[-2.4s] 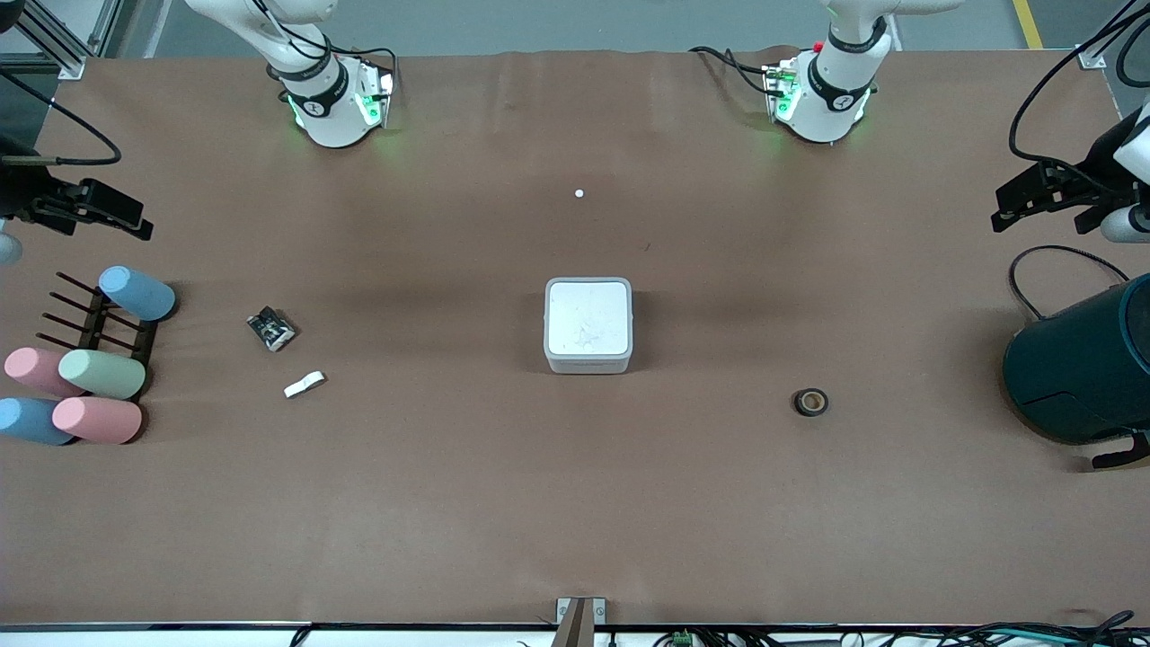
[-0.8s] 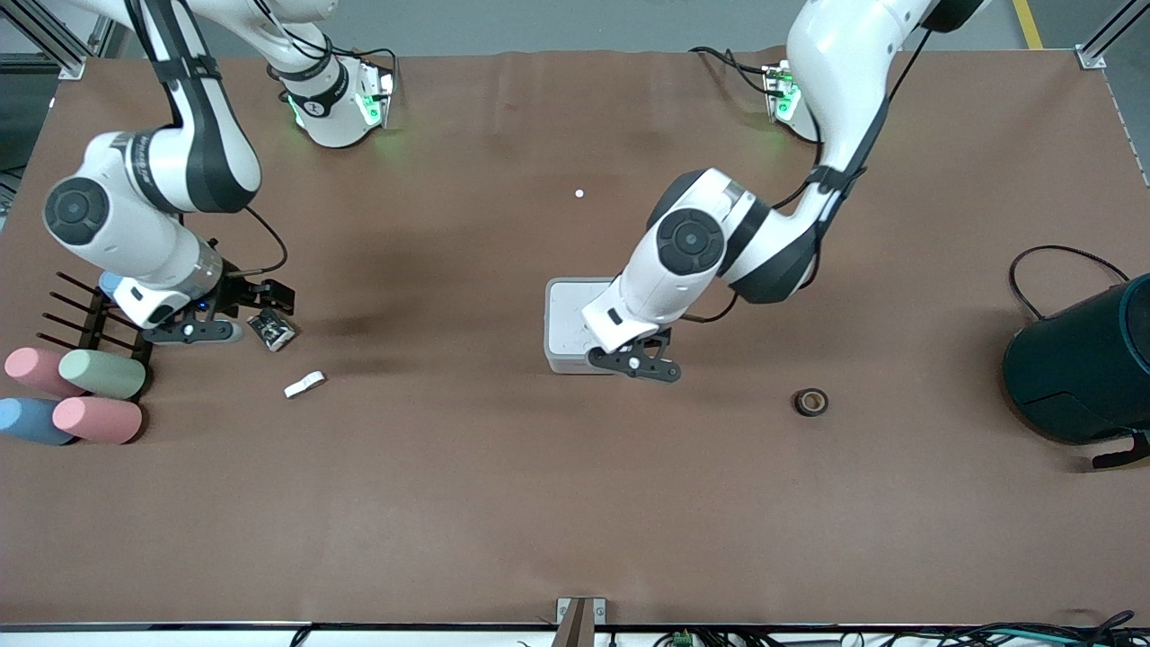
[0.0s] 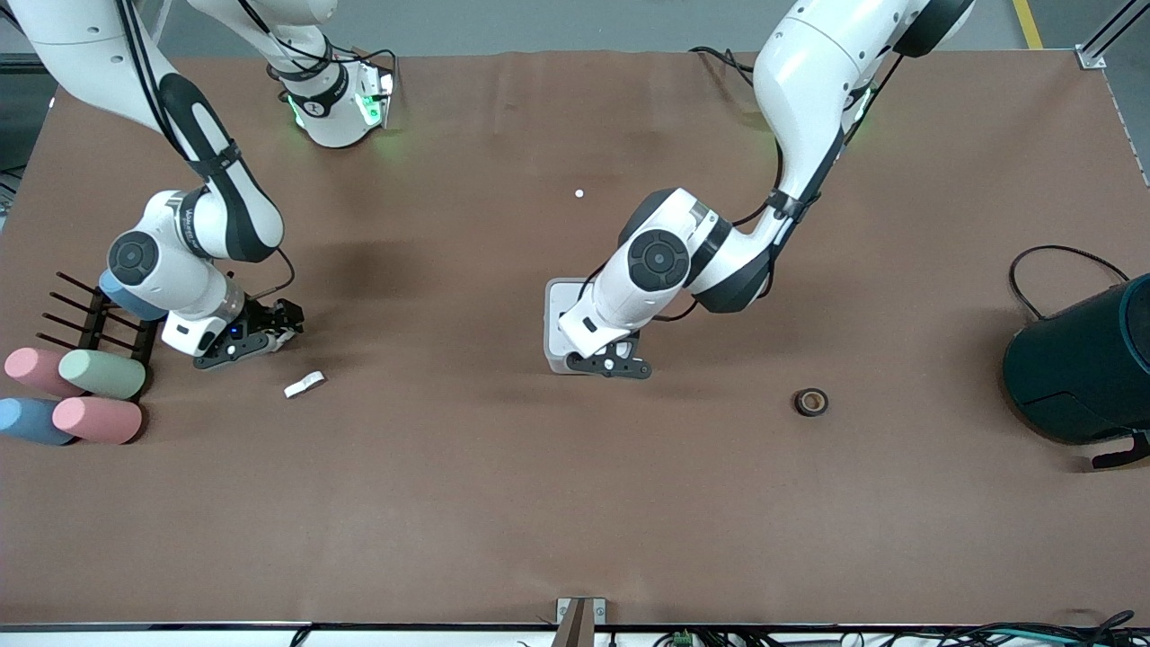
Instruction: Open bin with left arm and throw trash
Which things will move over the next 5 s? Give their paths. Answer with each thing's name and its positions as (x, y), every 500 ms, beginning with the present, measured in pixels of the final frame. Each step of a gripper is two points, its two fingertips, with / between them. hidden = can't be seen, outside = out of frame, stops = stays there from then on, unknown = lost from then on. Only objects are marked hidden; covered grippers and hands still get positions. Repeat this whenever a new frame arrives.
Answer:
small black packet: (271, 329) (276, 328) (281, 328) (319, 326) (460, 329) (564, 330) stops
robot's left gripper: (584, 340)/(584, 340) (666, 360)/(668, 360) (778, 399)/(804, 408) (782, 398)/(830, 415) (788, 396)/(833, 412) (793, 399)/(818, 408) (789, 405)/(813, 414) (745, 399)/(772, 405) (648, 359)/(676, 360) (595, 324)/(622, 323) (593, 328)/(638, 327)
robot's right gripper: (252, 345)/(296, 329) (259, 335)/(300, 317) (271, 329)/(286, 324) (312, 331)/(329, 331) (481, 324)/(499, 328) (557, 338)/(574, 341) (572, 321)/(589, 324) (552, 310)/(596, 317) (523, 316)/(570, 328) (388, 336)/(429, 357) (314, 345)/(348, 372)

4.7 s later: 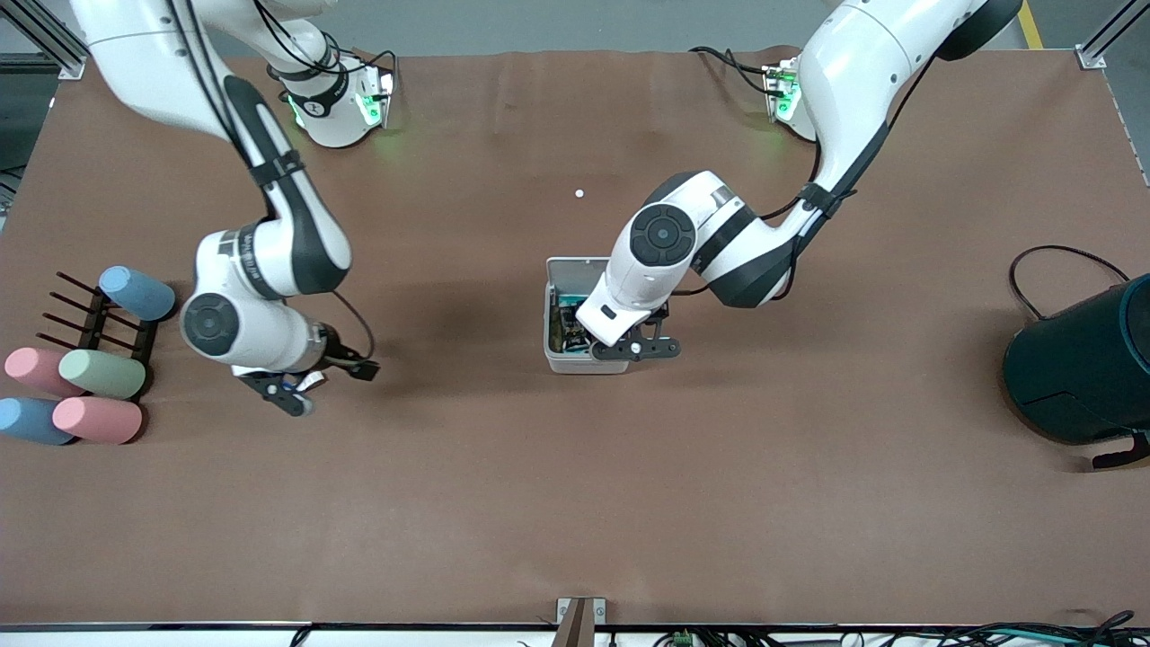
small white wrapper: (304, 383) (304, 383) (304, 383) (303, 387) (339, 384) (445, 360) (543, 337) (586, 330) (600, 323) (599, 318) (595, 312)
robot's left gripper: (598, 326)/(625, 325) (595, 333)/(647, 331) (655, 363)/(710, 355) (813, 350)/(879, 349) (971, 253)/(1047, 251) (973, 235)/(1048, 232) stops
robot's right gripper: (334, 343)/(372, 367) (300, 353)/(331, 382) (298, 361)/(320, 396) (311, 367)/(321, 384) (336, 379)/(341, 387) (474, 331)/(483, 338) (566, 331)/(575, 336) (600, 318)/(610, 323) (611, 306)/(621, 311) (604, 308)/(621, 316) (596, 300)/(633, 316)

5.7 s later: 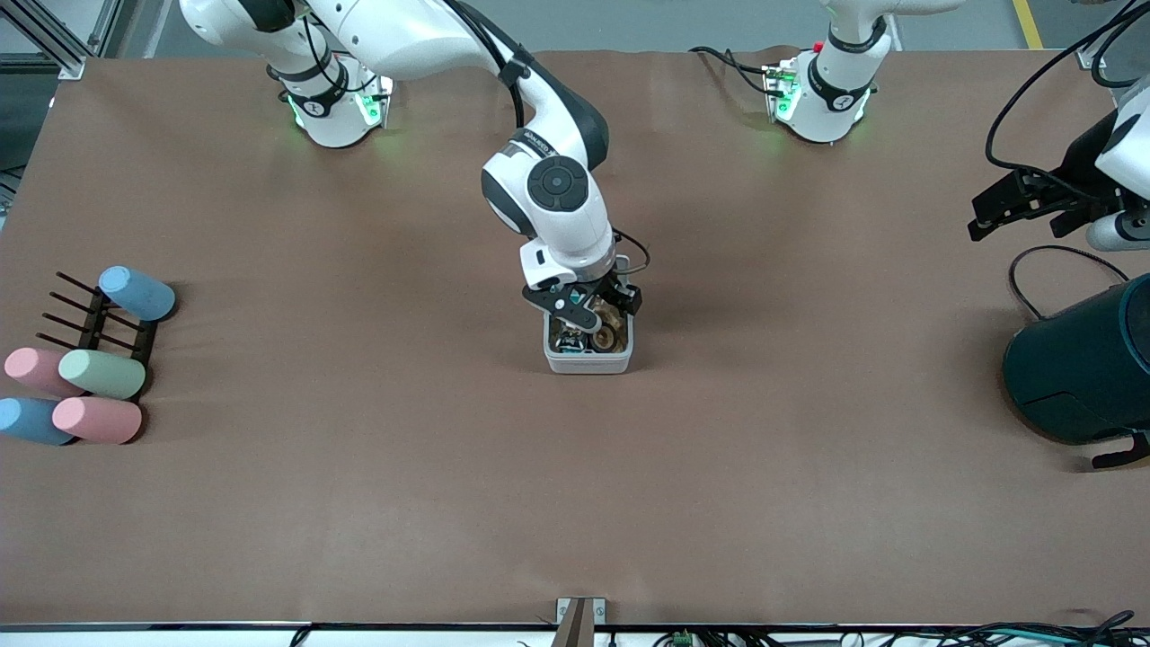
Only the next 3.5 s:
robot's right gripper: (587, 294)/(625, 312) (584, 294)/(623, 312) (565, 290)/(605, 311) (538, 310)/(578, 337) (418, 302)/(461, 337) (200, 241)/(264, 257) (71, 197)/(140, 194) (53, 203)/(127, 201)

